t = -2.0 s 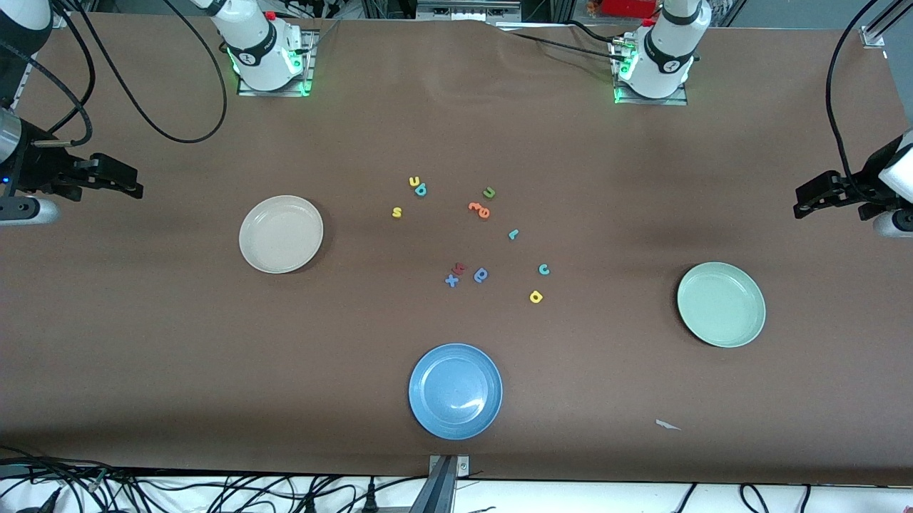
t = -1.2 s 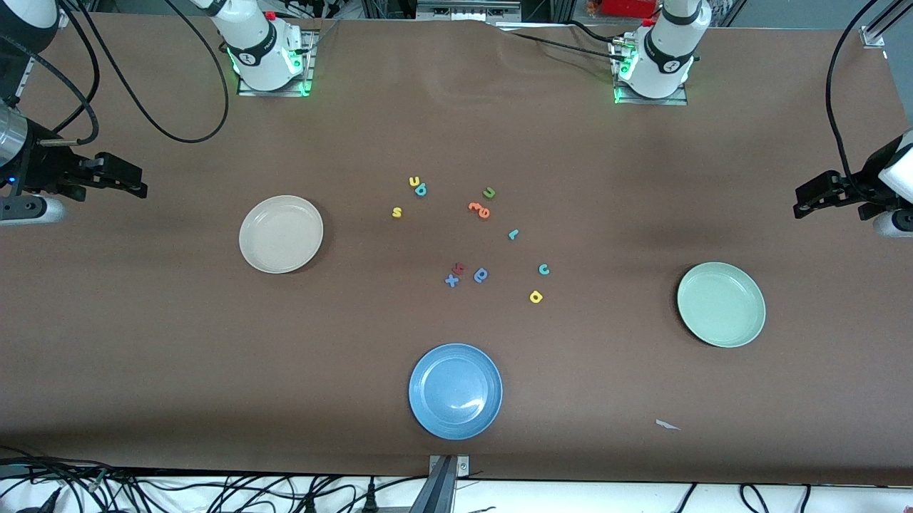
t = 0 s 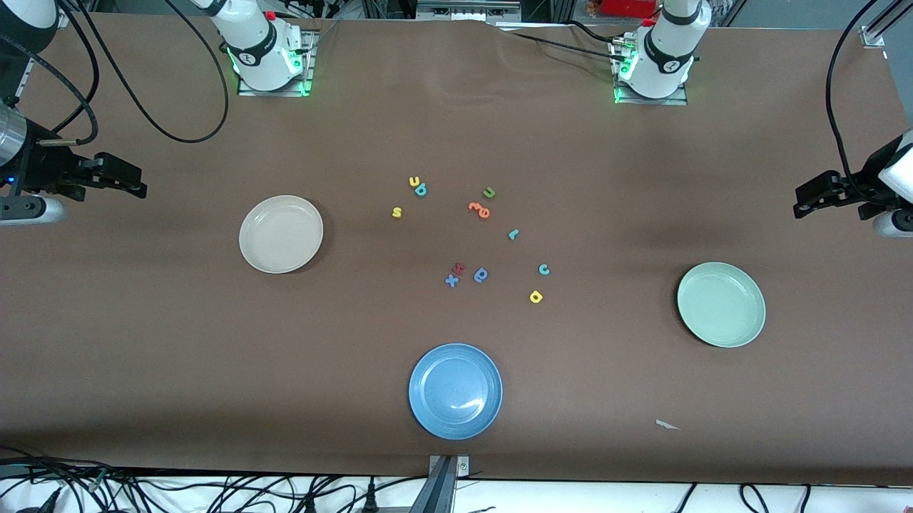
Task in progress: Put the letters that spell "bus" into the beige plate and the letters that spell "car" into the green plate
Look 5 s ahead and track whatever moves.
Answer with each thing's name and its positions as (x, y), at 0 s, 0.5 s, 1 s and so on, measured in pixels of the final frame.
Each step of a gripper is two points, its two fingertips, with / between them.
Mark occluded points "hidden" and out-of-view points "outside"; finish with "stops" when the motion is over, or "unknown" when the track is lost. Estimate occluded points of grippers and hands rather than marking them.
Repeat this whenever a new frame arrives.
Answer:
robot's left gripper: (796, 214)/(855, 214) (796, 214)/(855, 214) (796, 214)/(855, 214) (796, 214)/(855, 214) (796, 214)/(855, 214) (796, 214)/(855, 214) (796, 214)/(855, 214) (793, 214)/(852, 215) (746, 226)/(803, 230) (620, 273)/(667, 276) (554, 281)/(596, 281)
robot's right gripper: (87, 195)/(142, 193) (87, 195)/(142, 193) (87, 195)/(142, 193) (87, 195)/(142, 193) (86, 195)/(142, 193) (85, 195)/(141, 193) (85, 195)/(141, 193) (86, 195)/(142, 193) (102, 214)/(155, 212) (154, 226)/(206, 223) (207, 231)/(257, 227)

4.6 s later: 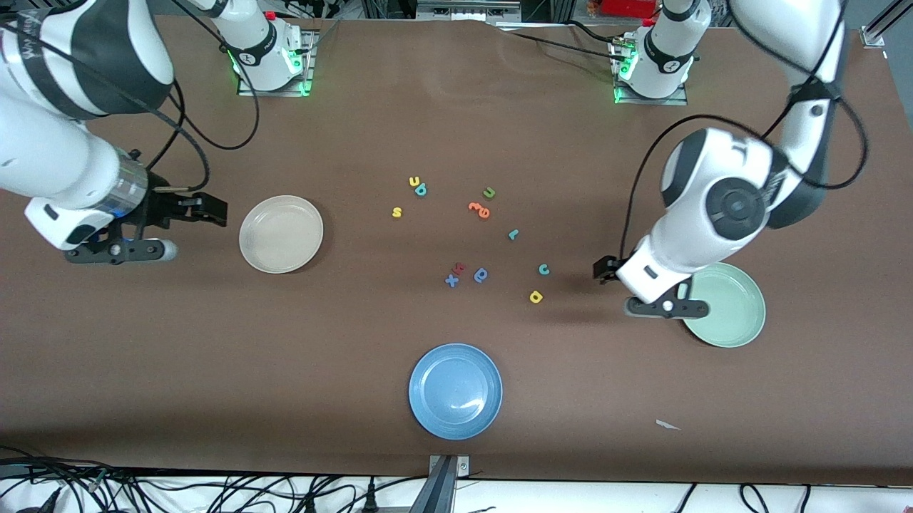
robot's left gripper: (601, 279)/(647, 281) (542, 279)/(582, 279) (526, 273)/(562, 272) (524, 267)/(558, 264) (516, 260)/(546, 257) (522, 263)/(550, 260) (526, 263)/(548, 261) (530, 264)/(548, 262) (536, 265)/(547, 264) (538, 267)/(547, 266) (576, 283)/(586, 283)
robot's right gripper: (170, 223)/(222, 221) (230, 237)/(279, 232) (319, 219)/(360, 221) (351, 207)/(388, 215) (374, 212)/(407, 220) (381, 210)/(414, 217) (384, 212)/(410, 218) (390, 215)/(404, 218) (391, 215)/(399, 217) (340, 223)/(349, 224) (277, 229)/(286, 229)

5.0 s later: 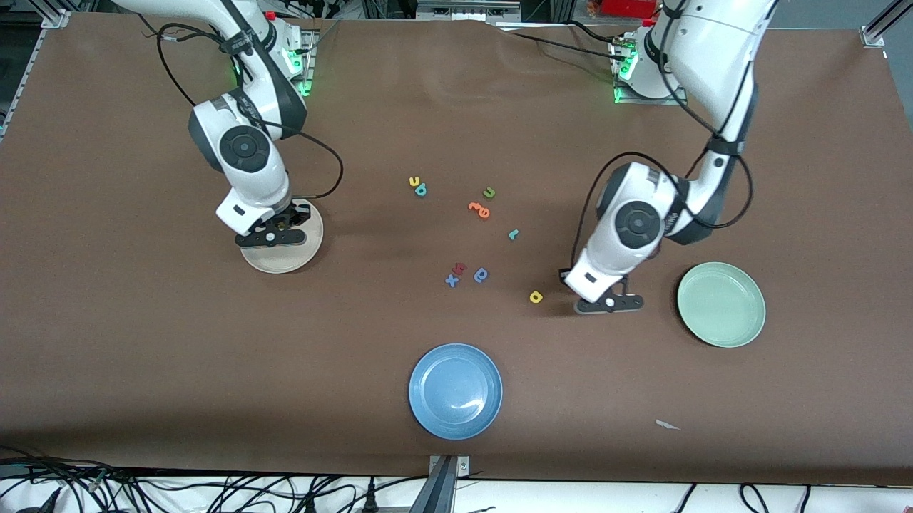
robot's left gripper: (576, 283)/(586, 283) (641, 295)/(651, 295) (698, 296)/(708, 297) (694, 296)/(725, 298) (591, 291)/(631, 289) (539, 300)/(575, 288) (523, 306)/(553, 285) (515, 311)/(540, 291) (516, 307)/(539, 289) stops
robot's right gripper: (277, 229)/(286, 229) (268, 223)/(294, 221) (270, 223)/(309, 218) (333, 205)/(370, 204) (391, 184)/(426, 186) (404, 187)/(438, 190) (407, 188)/(439, 189) (410, 192)/(434, 193) (415, 192)/(433, 193) (420, 192)/(431, 192) (408, 198)/(419, 198)

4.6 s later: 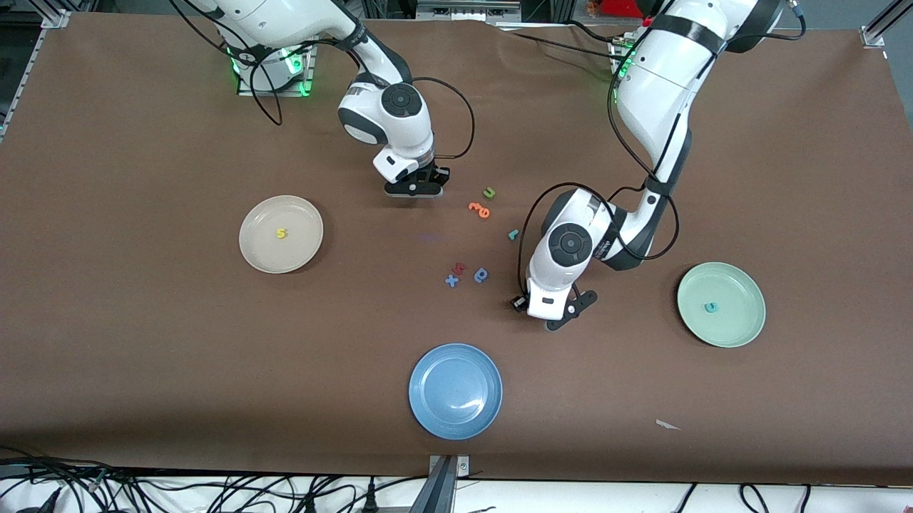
robot's left gripper: (519, 304)/(536, 291) (522, 302)/(534, 294) (529, 299)/(538, 293) (589, 305)/(601, 301) (657, 312)/(669, 312) (696, 308)/(708, 310) (690, 296)/(725, 301) (611, 267)/(649, 271) (537, 231)/(575, 236) (495, 219)/(530, 227) (495, 227)/(529, 238)
robot's right gripper: (420, 192)/(431, 192) (397, 203)/(409, 203) (331, 214)/(344, 213) (289, 221)/(302, 219) (285, 219)/(310, 216) (350, 192)/(377, 191) (401, 166)/(427, 165) (399, 173)/(424, 171) (402, 177)/(423, 176) (404, 182)/(424, 180) (408, 183)/(421, 182)

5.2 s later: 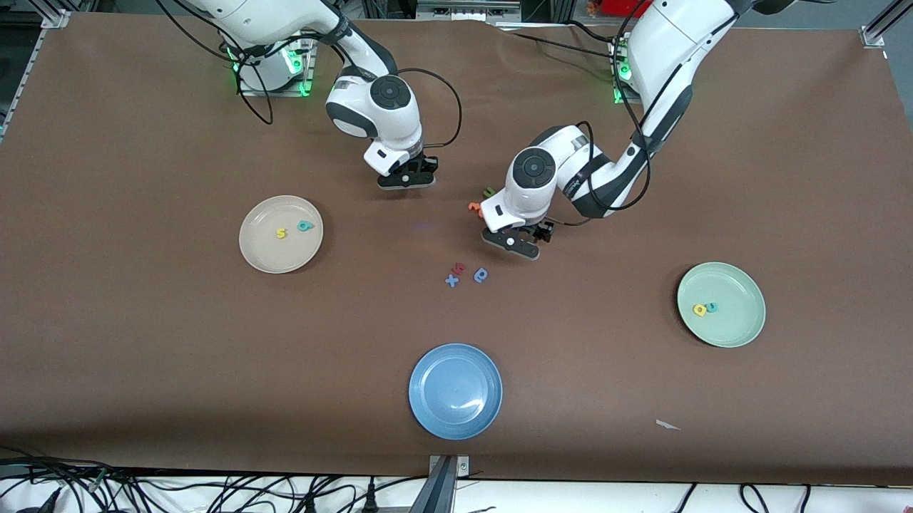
robot's left gripper: (499, 224)/(531, 236) (502, 222)/(531, 235) (502, 224)/(525, 233) (498, 227)/(516, 233) (501, 228)/(511, 232) (503, 230)/(509, 232) (532, 254)/(539, 255) (630, 289)/(637, 290) (710, 299)/(719, 300) (711, 305)/(748, 307) (731, 302)/(773, 305)
robot's right gripper: (409, 183)/(419, 182) (397, 195)/(406, 194) (319, 217)/(329, 216) (287, 222)/(301, 219) (272, 222)/(307, 218) (244, 223)/(284, 221) (171, 219)/(218, 214) (108, 220)/(160, 214) (99, 204)/(154, 197) (101, 201)/(156, 195) (87, 201)/(144, 195)

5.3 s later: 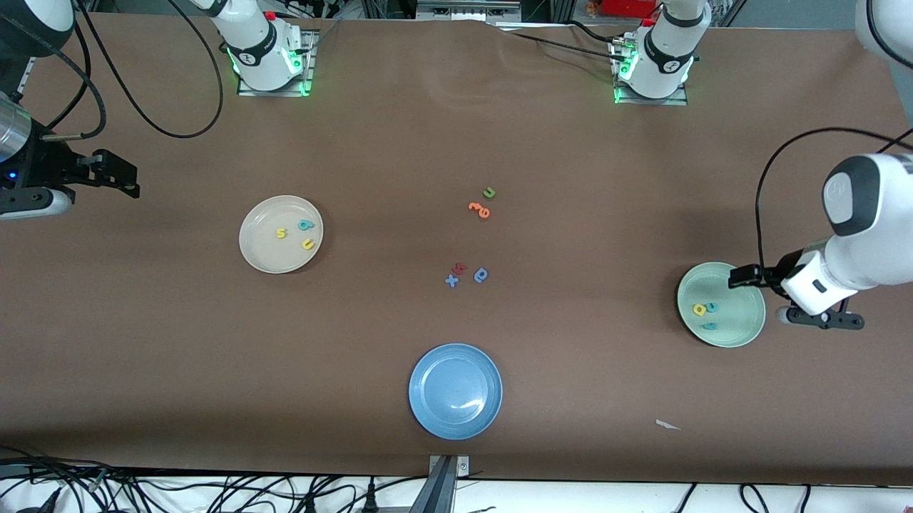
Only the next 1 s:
robot's left gripper: (729, 282)/(770, 286) (749, 230)/(799, 235) (784, 198)/(841, 203)

